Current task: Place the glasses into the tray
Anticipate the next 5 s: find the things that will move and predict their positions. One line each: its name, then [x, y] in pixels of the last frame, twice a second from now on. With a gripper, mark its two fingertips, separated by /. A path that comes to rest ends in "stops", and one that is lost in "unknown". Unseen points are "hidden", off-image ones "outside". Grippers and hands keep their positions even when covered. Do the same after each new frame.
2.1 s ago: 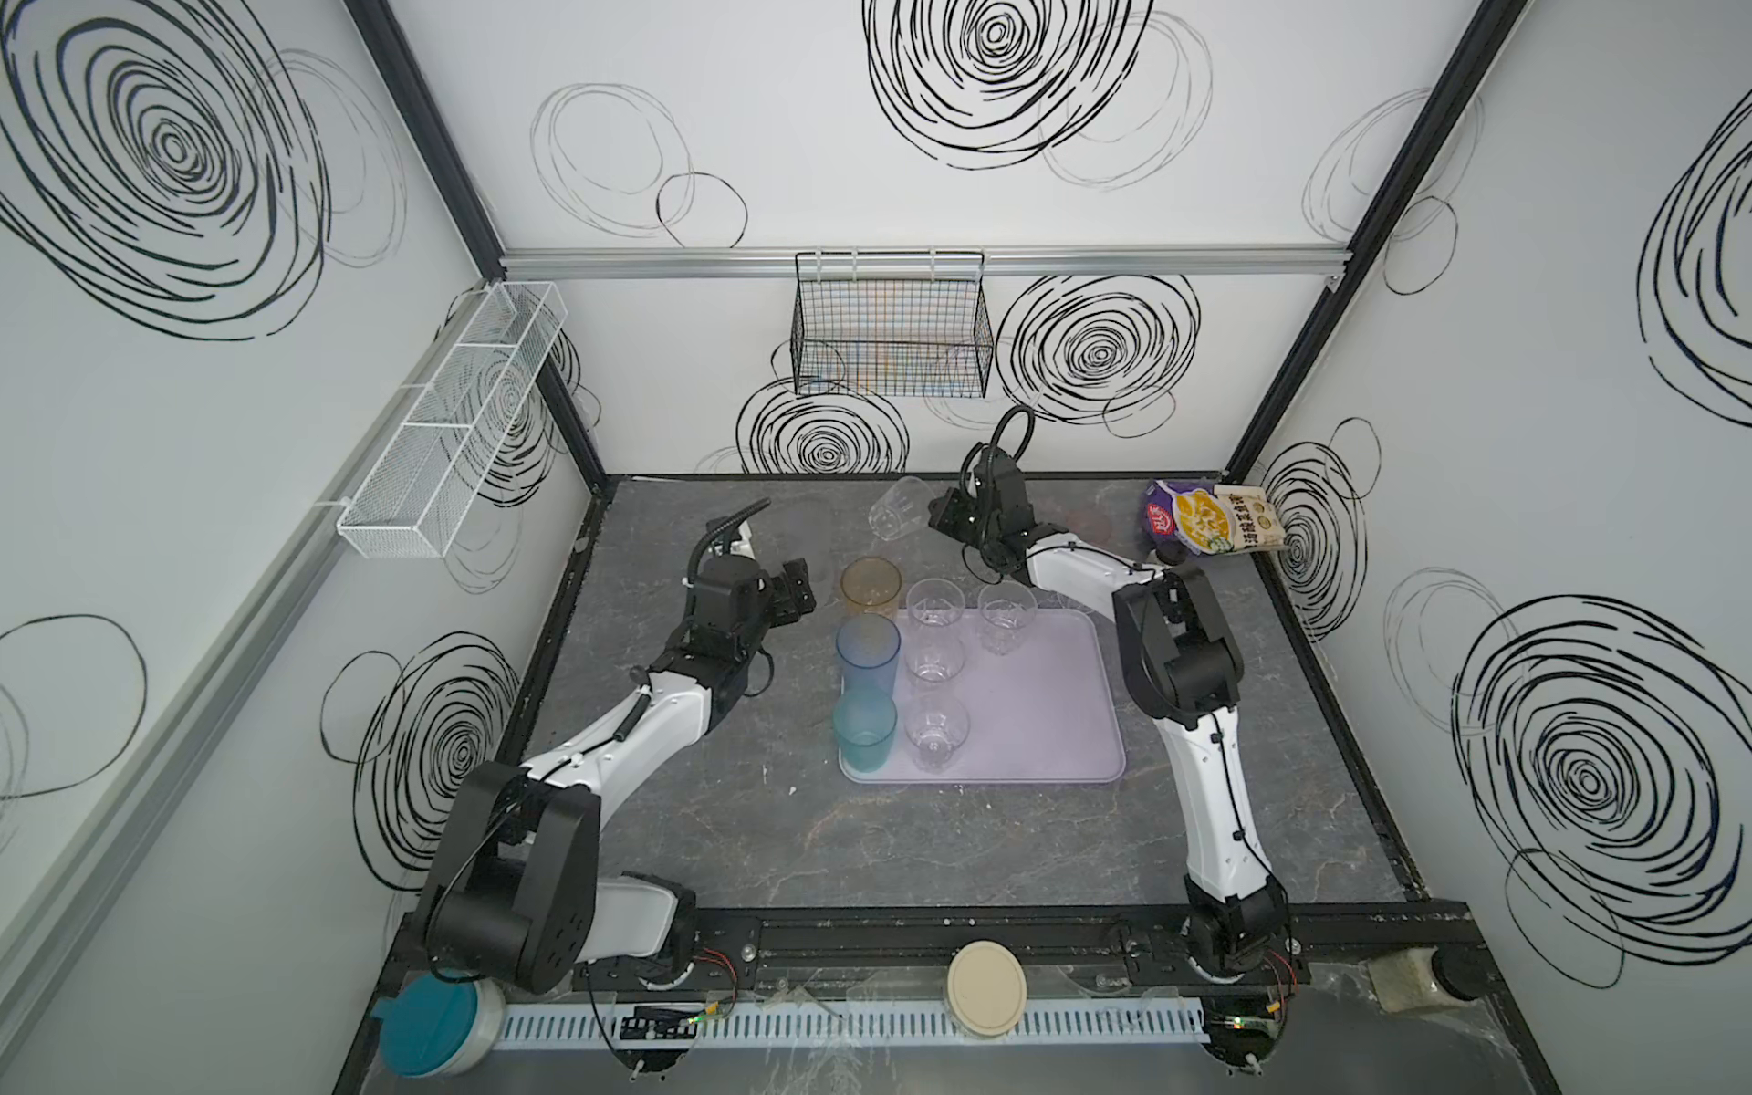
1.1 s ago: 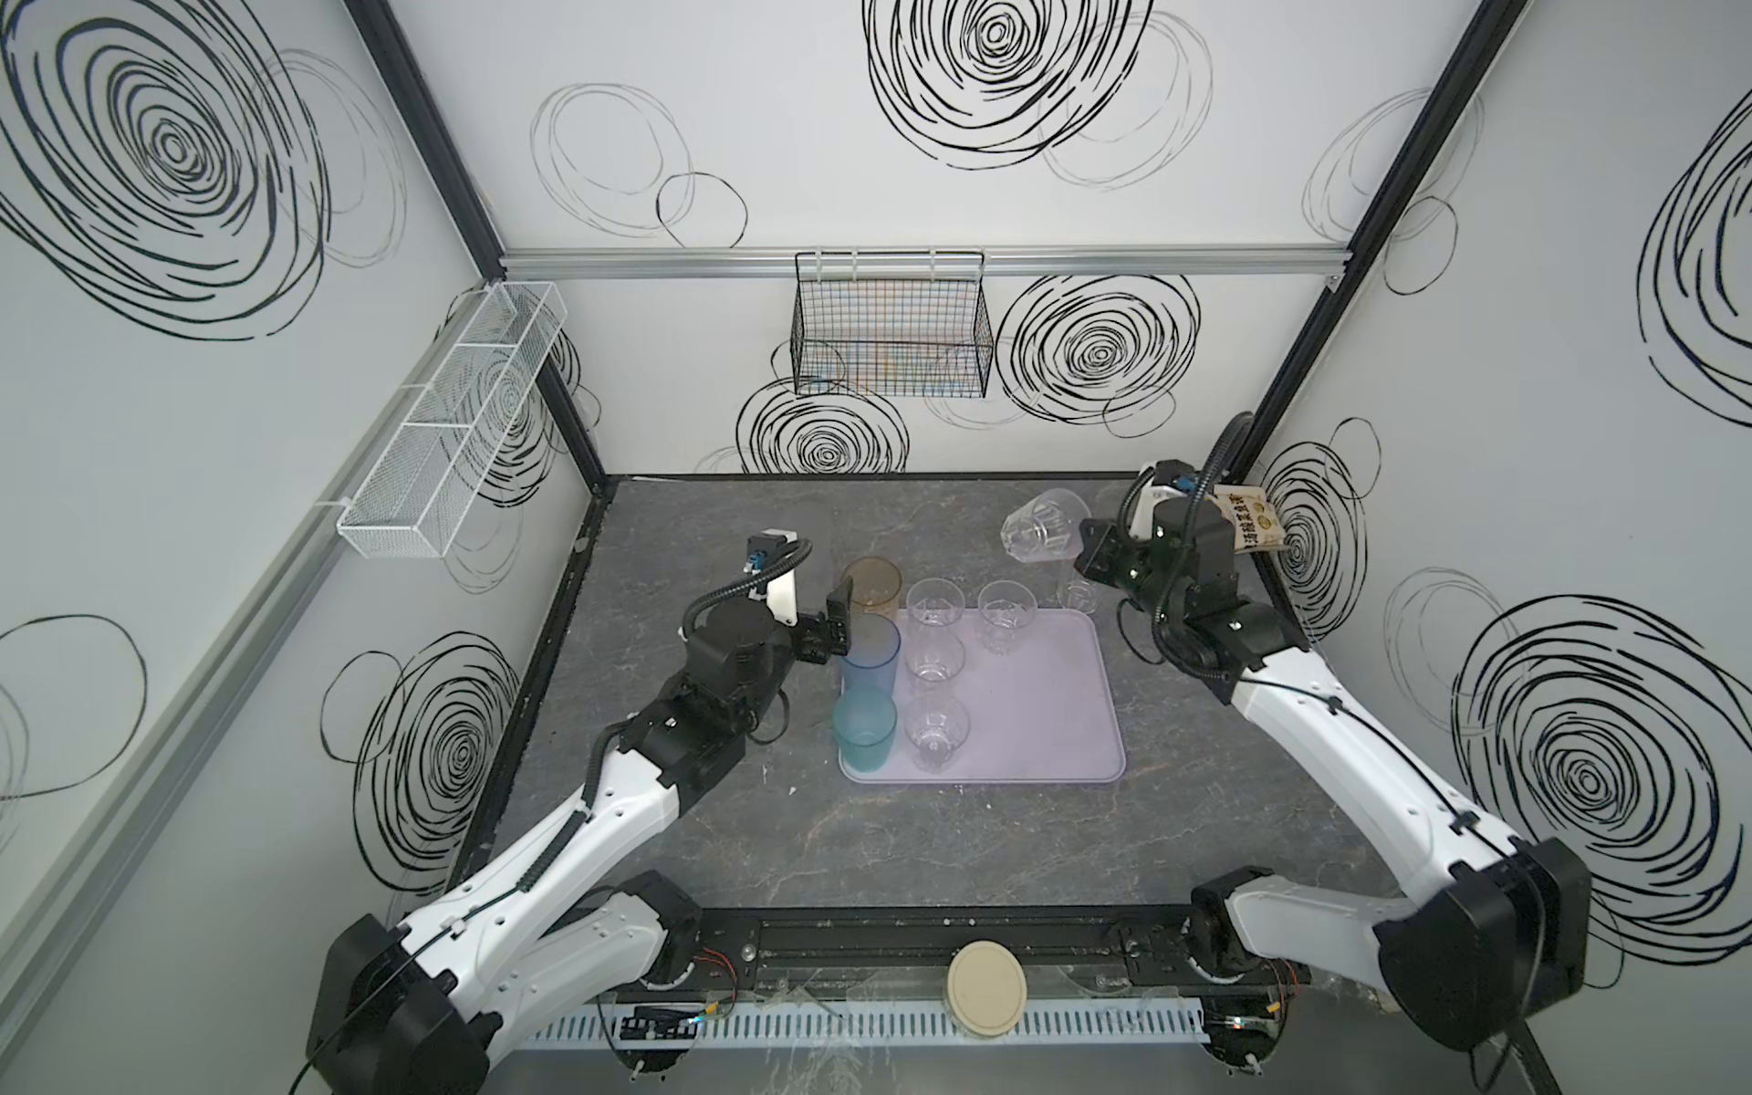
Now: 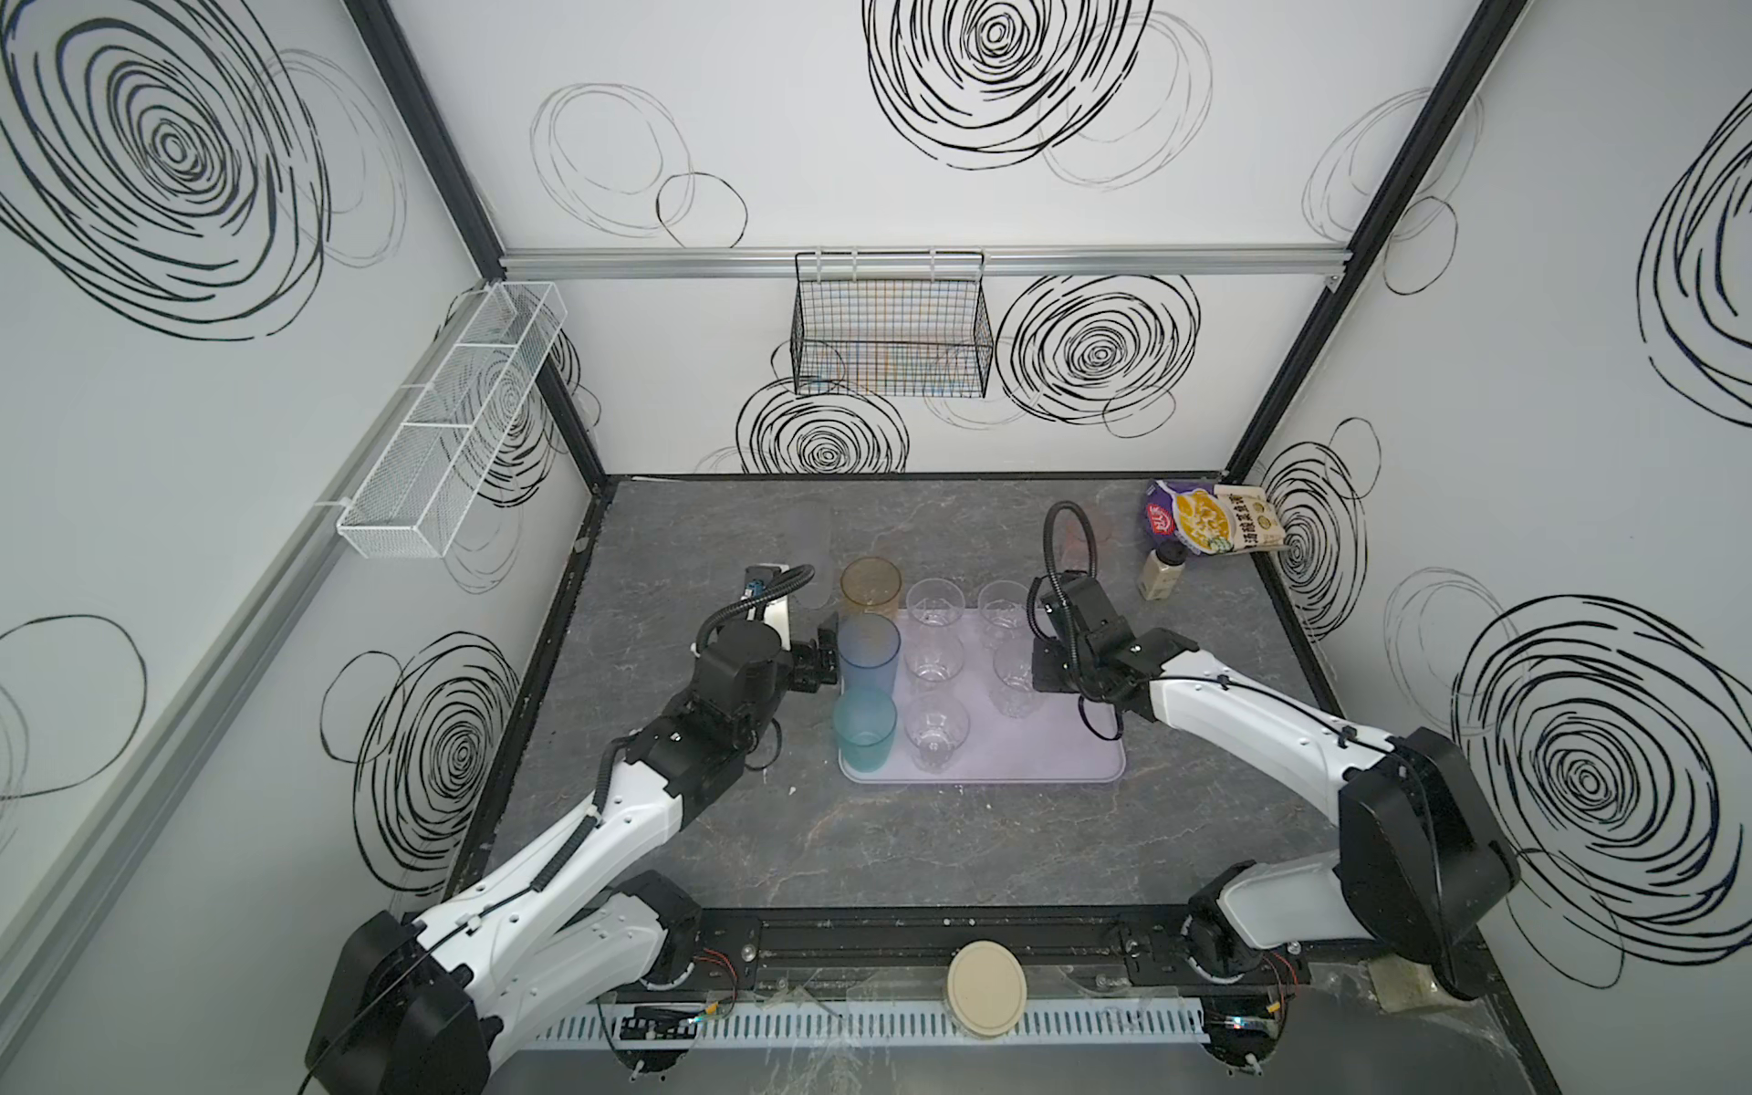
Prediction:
left gripper: [835, 630]/[835, 682] [833, 630]/[833, 682] [834, 630]/[834, 682] [835, 622]/[835, 674] [829, 608]/[831, 662] [798, 557]/[804, 606] [784, 511]/[794, 554] [792, 495]/[799, 536] [798, 498]/[802, 537] [811, 511]/[814, 552] [837, 561]/[837, 609]
right gripper: [1035, 649]/[1032, 684] [1026, 646]/[1025, 683] [1018, 641]/[1017, 680] [1016, 637]/[1013, 677] [1020, 618]/[1019, 661] [1031, 604]/[1033, 649] [1033, 598]/[1038, 644] [1043, 600]/[1049, 647] [1053, 607]/[1057, 654] [1093, 587]/[1089, 628] [1125, 555]/[1113, 588]

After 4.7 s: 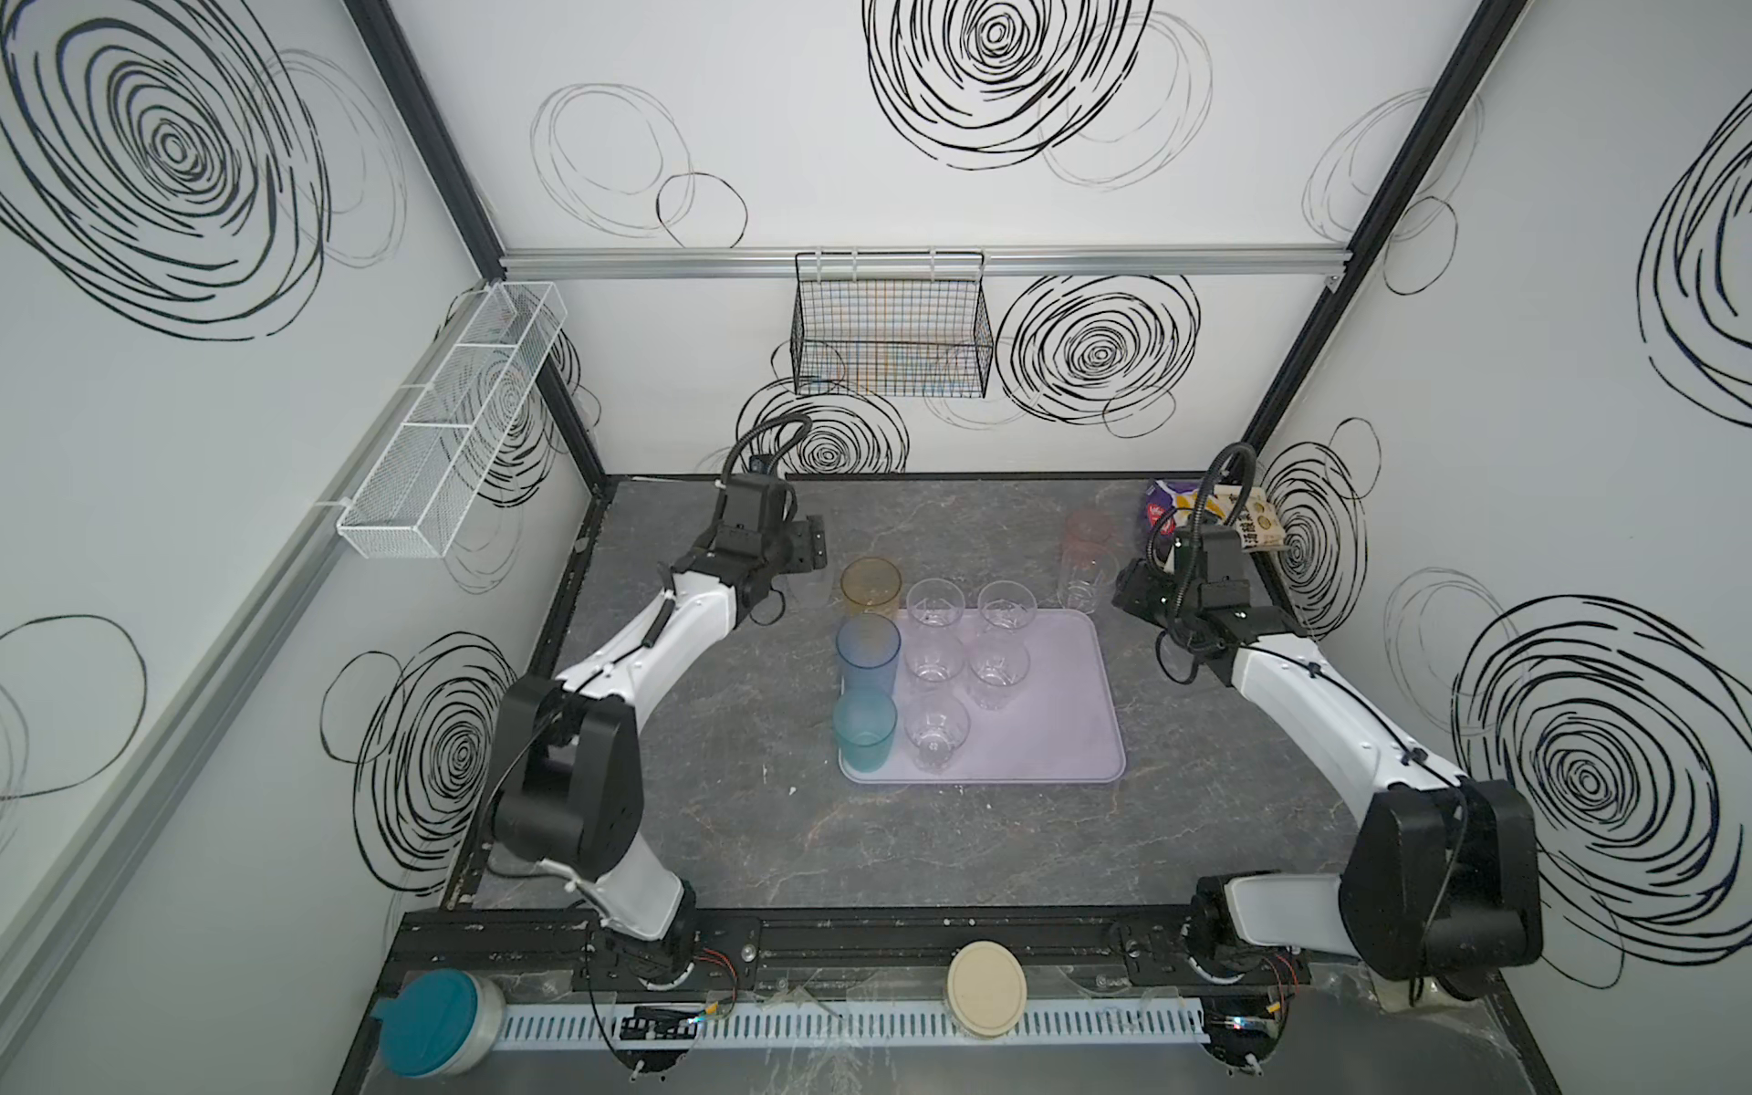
clear faceted glass: [1081, 578] [1081, 578] [1081, 574] [1082, 565] [1076, 613] [1039, 712] [1014, 731] stops
left gripper: [821, 520]/[824, 564] [851, 597]/[849, 649] [854, 603]/[854, 655] [854, 605]/[854, 657] [858, 608]/[856, 661] [873, 616]/[868, 671] [873, 616]/[868, 671] [874, 617]/[869, 671] [875, 618]/[870, 673] [858, 614]/[856, 666] [803, 594]/[811, 639]
right gripper: [1125, 567]/[1114, 602] [1125, 545]/[1111, 575] [1117, 549]/[1104, 579] [1120, 546]/[1106, 578] [1114, 592]/[1101, 630] [1069, 683]/[1062, 727] [1035, 705]/[1034, 750] [1035, 674]/[1034, 720] [1050, 625]/[1048, 670] [1068, 569]/[1061, 610] [1048, 520]/[1039, 561]

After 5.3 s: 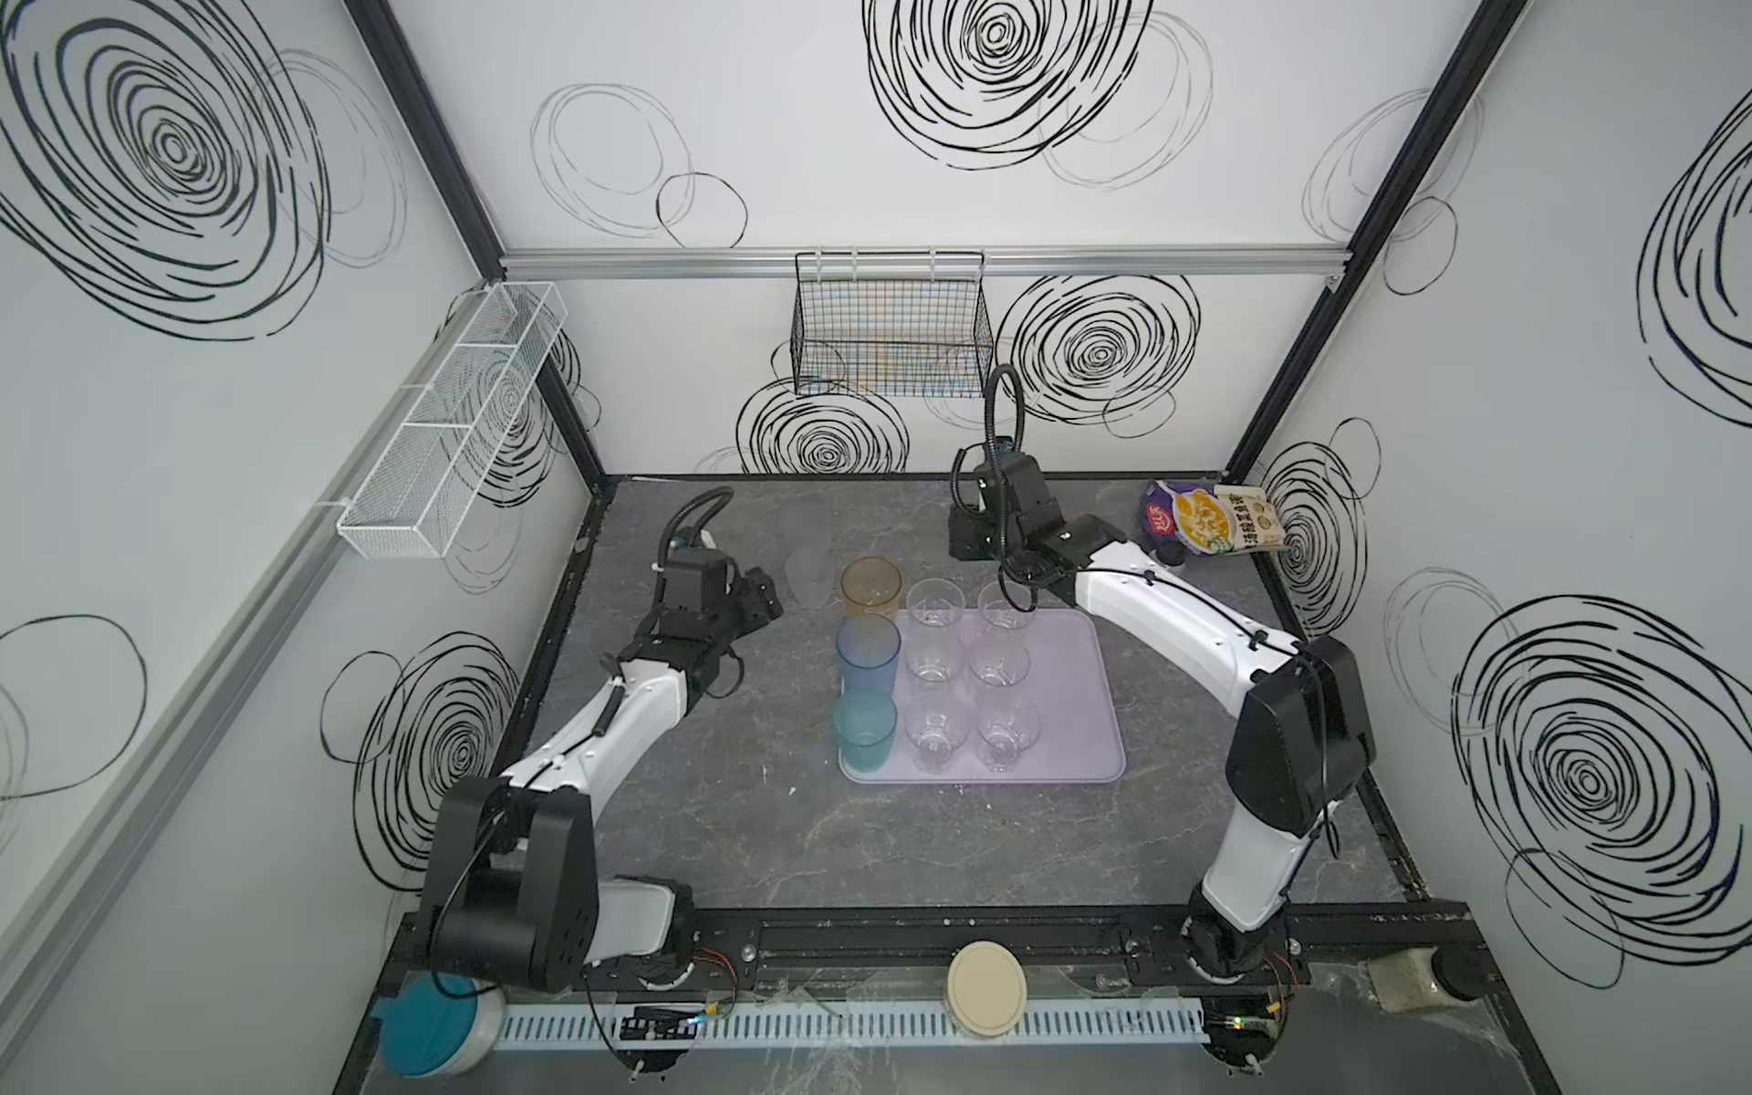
frosted glass: [783, 517] [783, 517] [783, 517] [783, 517] [766, 500] [762, 486] [882, 549] [1022, 630] [1075, 669] stops
left gripper: [766, 572]/[780, 613] [791, 490]/[802, 528] [794, 504]/[799, 539] [794, 498]/[799, 534] [762, 489]/[774, 527] [749, 483]/[762, 528] [877, 541]/[875, 586] [1029, 612]/[1011, 654] [1090, 652]/[1065, 690] stops
right gripper: [953, 509]/[953, 556] [975, 575]/[977, 621] [994, 591]/[996, 638] [996, 594]/[999, 641] [1014, 586]/[1015, 636] [1052, 574]/[1052, 625] [1102, 584]/[1099, 629] [1142, 603]/[1135, 641] [1151, 629]/[1145, 664] [1124, 652]/[1125, 689] [1102, 661]/[1108, 699]

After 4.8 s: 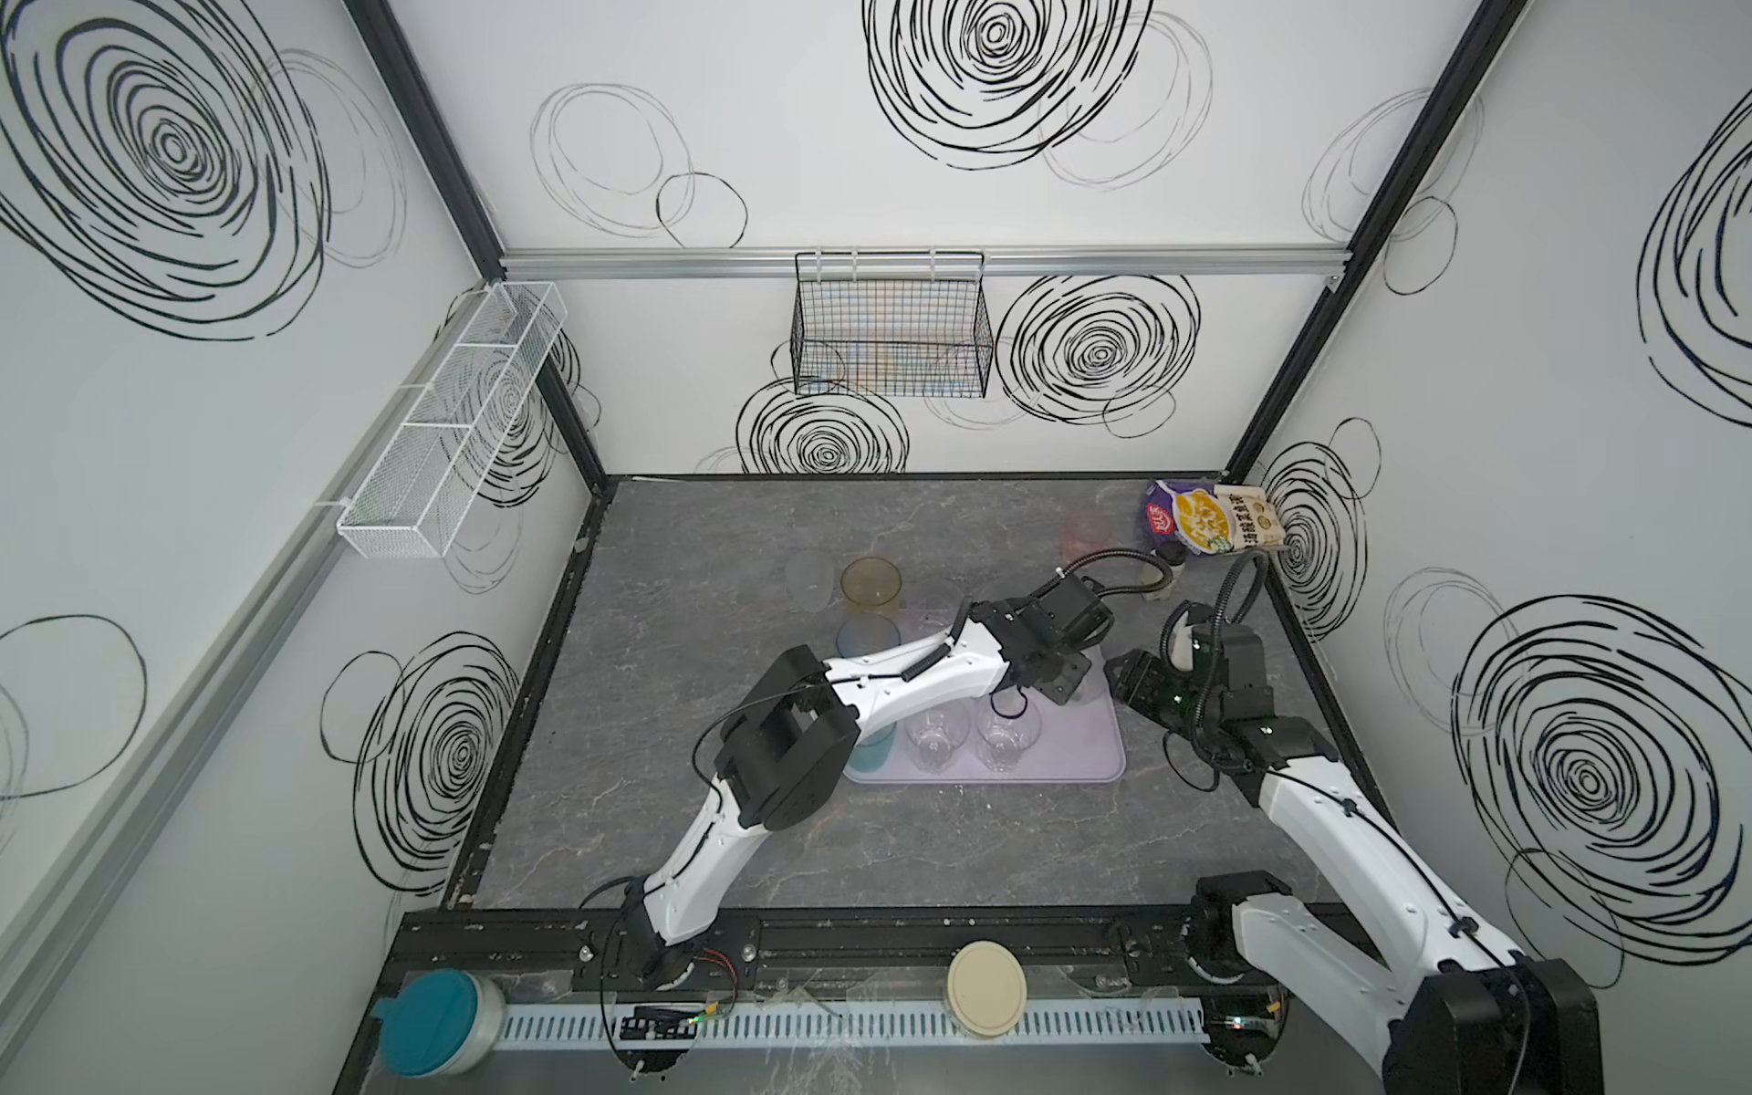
frosted glass: [1070, 671] [1070, 671] [1070, 670] [1067, 655] [1065, 629] stops
left gripper: [1092, 662]/[1065, 698] [1086, 648]/[1058, 691] [1011, 614]/[989, 666] [859, 579]/[853, 634] [812, 579]/[812, 632] [805, 578]/[807, 630] [799, 573]/[805, 623] [800, 562]/[811, 604] [805, 558]/[816, 598] [806, 563]/[816, 600] [791, 555]/[800, 591]
right gripper: [1106, 660]/[1111, 698] [1098, 661]/[1103, 700] [1091, 659]/[1095, 696] [1084, 635]/[1081, 672] [1077, 598]/[1070, 637] [1076, 575]/[1070, 613] [1083, 558]/[1077, 596] [1107, 531]/[1096, 567] [1108, 547]/[1097, 583] stops

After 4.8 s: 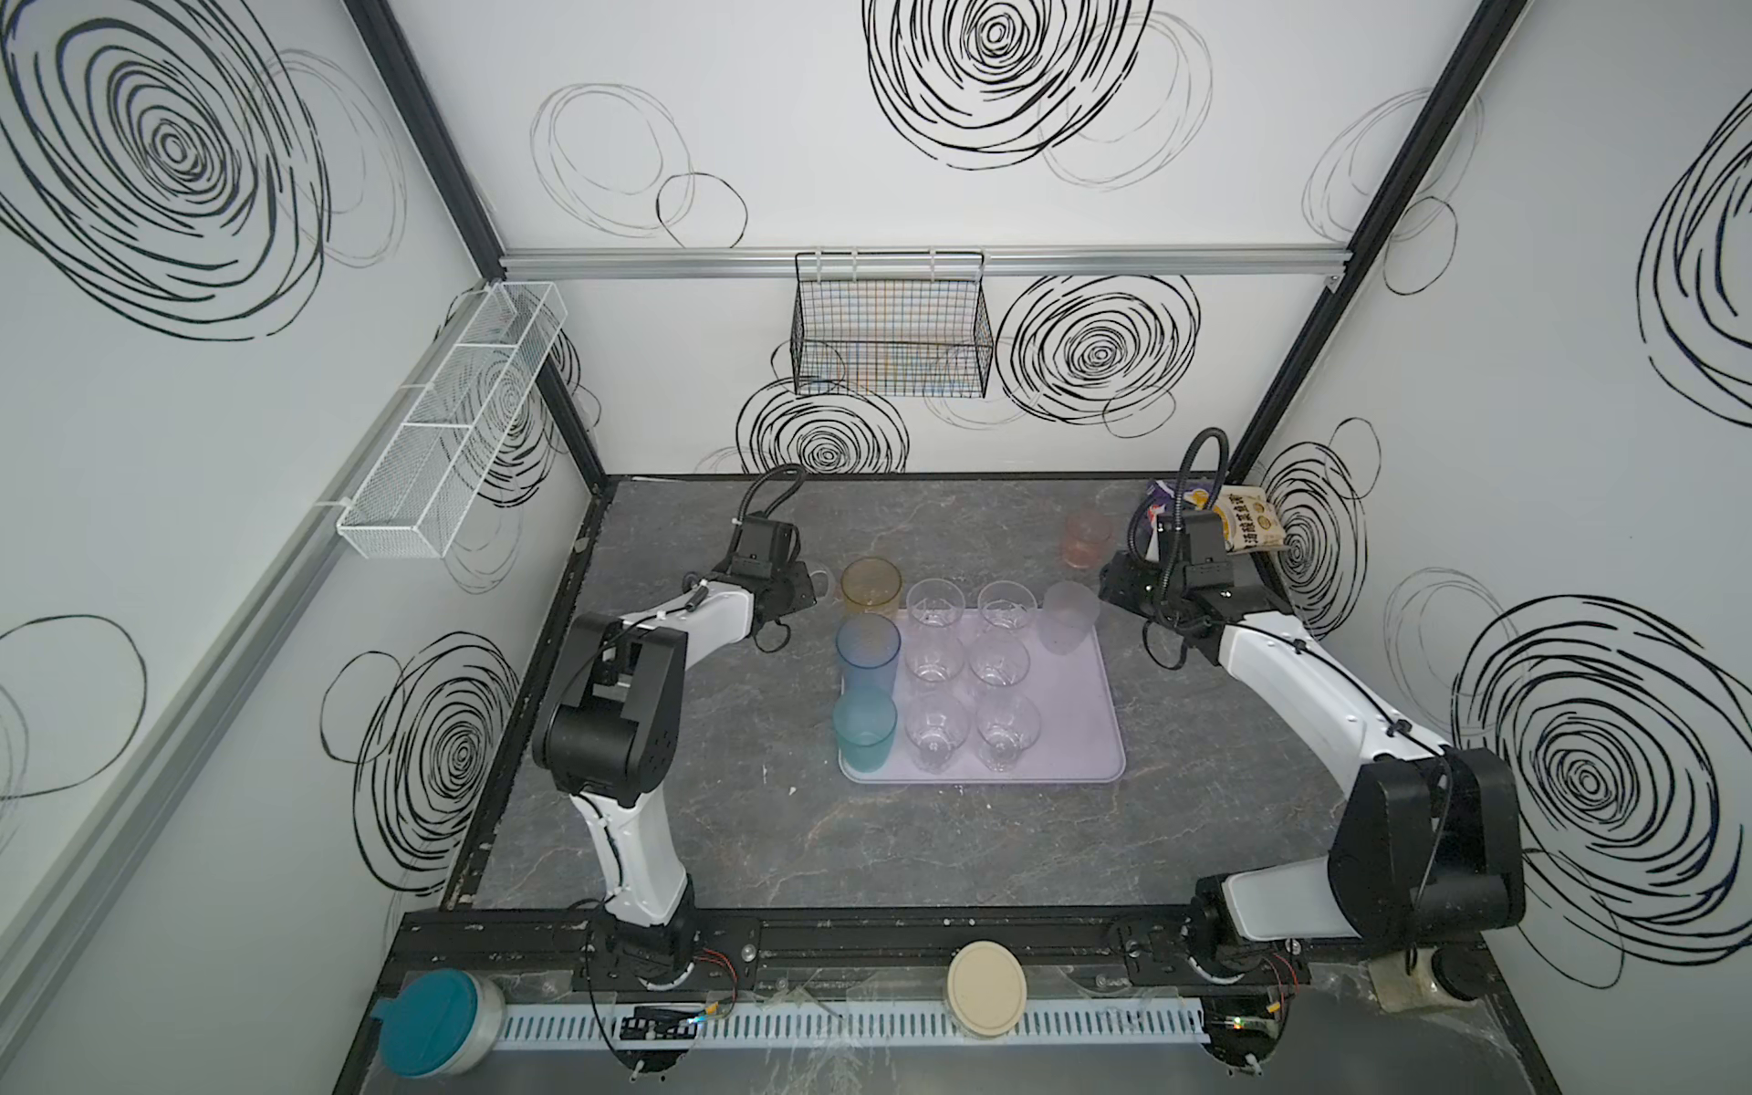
frosted glass: [810, 583] [769, 539] [1007, 600] [1077, 694] [1073, 701] [1070, 698] [1070, 695] [1068, 693] [1068, 692] [1070, 678] [1070, 671]
left gripper: [805, 567]/[813, 602] [764, 531]/[775, 569] [999, 591]/[980, 646] [1090, 679]/[1063, 721] [1092, 687]/[1065, 723] [1092, 687]/[1062, 723] [1090, 679]/[1060, 718] [1090, 643]/[1062, 687] [919, 583]/[903, 643] [862, 586]/[850, 643] [849, 589]/[840, 643]
right gripper: [1109, 558]/[1098, 594] [1109, 561]/[1098, 597] [1142, 572]/[1133, 608] [1184, 586]/[1171, 617] [1168, 605]/[1157, 638] [1152, 611]/[1144, 644] [1139, 618]/[1134, 651] [1103, 649]/[1100, 684] [1073, 672]/[1065, 710] [1073, 647]/[1067, 685] [1079, 627]/[1070, 665]

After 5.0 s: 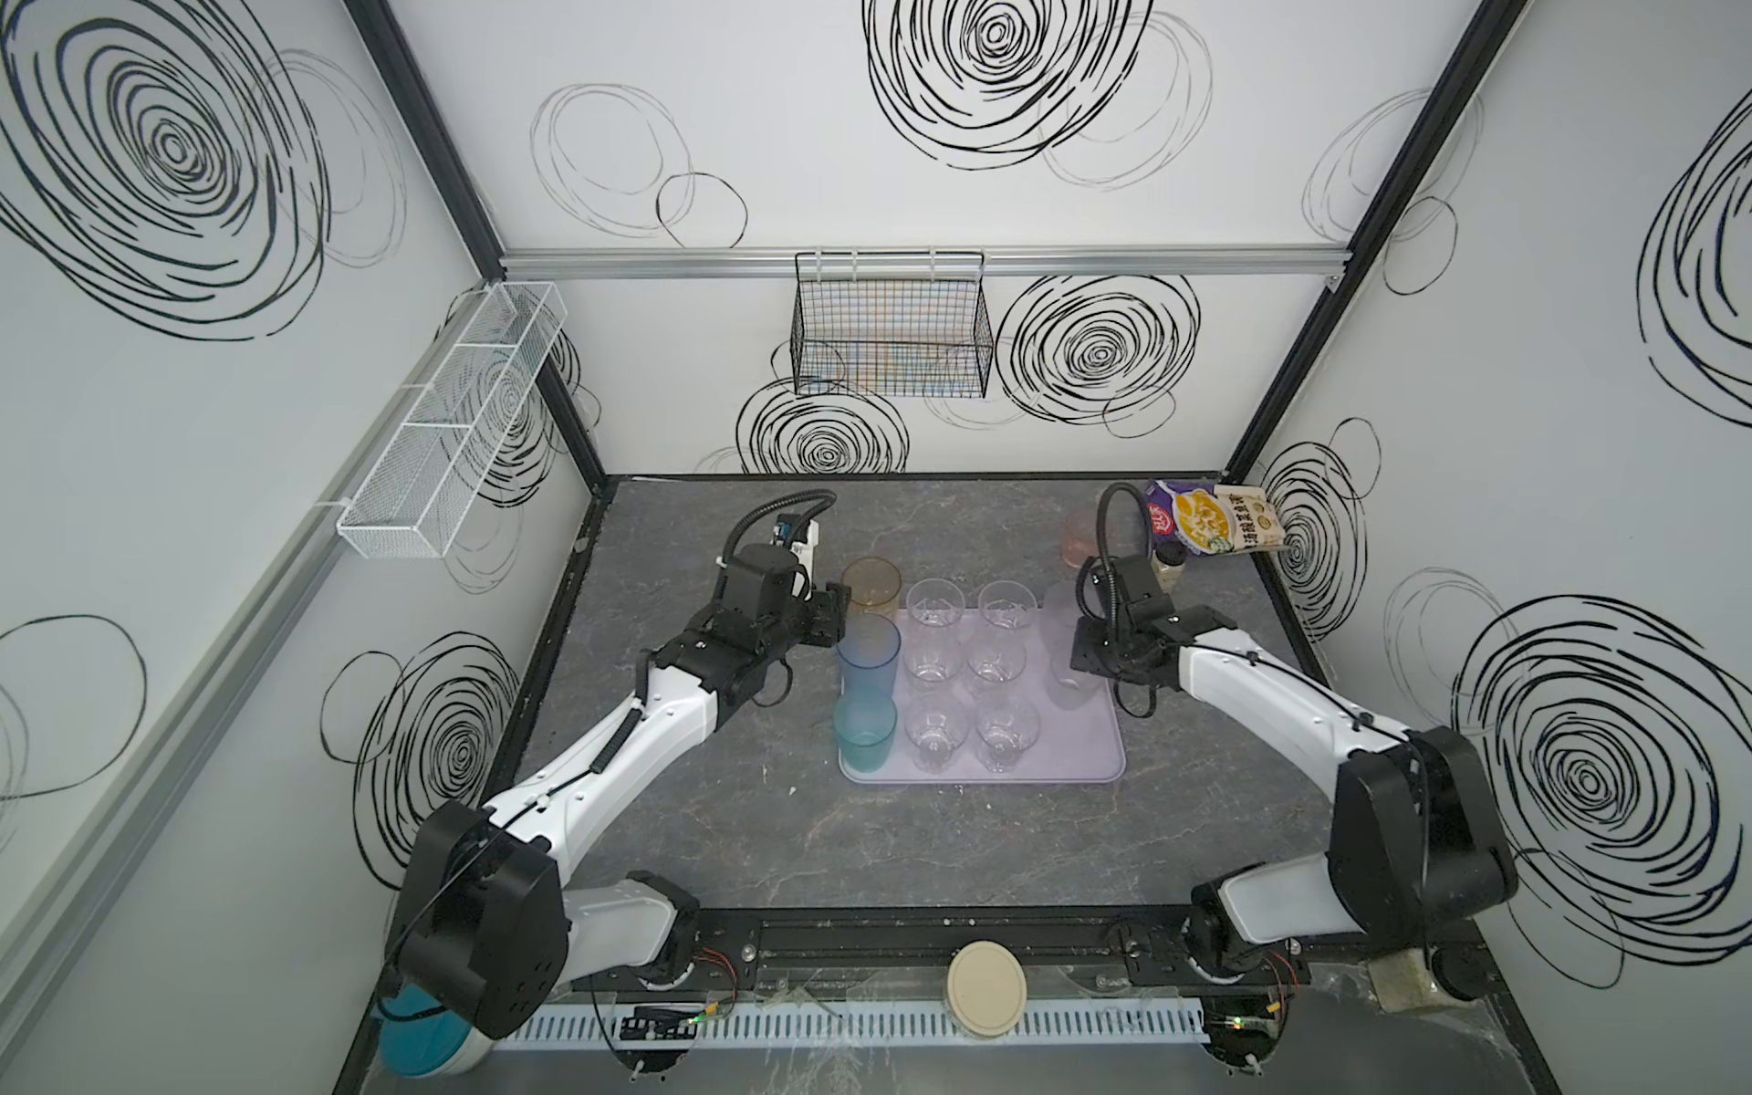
pink glass: [1081, 539] [1081, 539] [1081, 539] [1081, 539] [1081, 539] [1077, 537] [1064, 494] [1069, 590] [1072, 704] [1087, 713] [1090, 725]
left gripper: [849, 589]/[840, 643] [810, 594]/[813, 646] [791, 624]/[802, 673] [793, 626]/[802, 675] [796, 629]/[804, 676] [797, 632]/[805, 679] [792, 630]/[800, 677] [801, 628]/[809, 678] [817, 631]/[823, 688] [814, 653]/[822, 708] [807, 662]/[816, 717]
right gripper: [1079, 627]/[1070, 665] [1109, 512]/[1095, 545] [1114, 512]/[1098, 539] [1108, 504]/[1092, 530] [1101, 496]/[1085, 519] [1096, 503]/[1082, 527] [1081, 470]/[1067, 505] [1087, 582]/[1078, 624] [1083, 692]/[1077, 739] [1098, 699]/[1090, 746] [1098, 712]/[1090, 758]

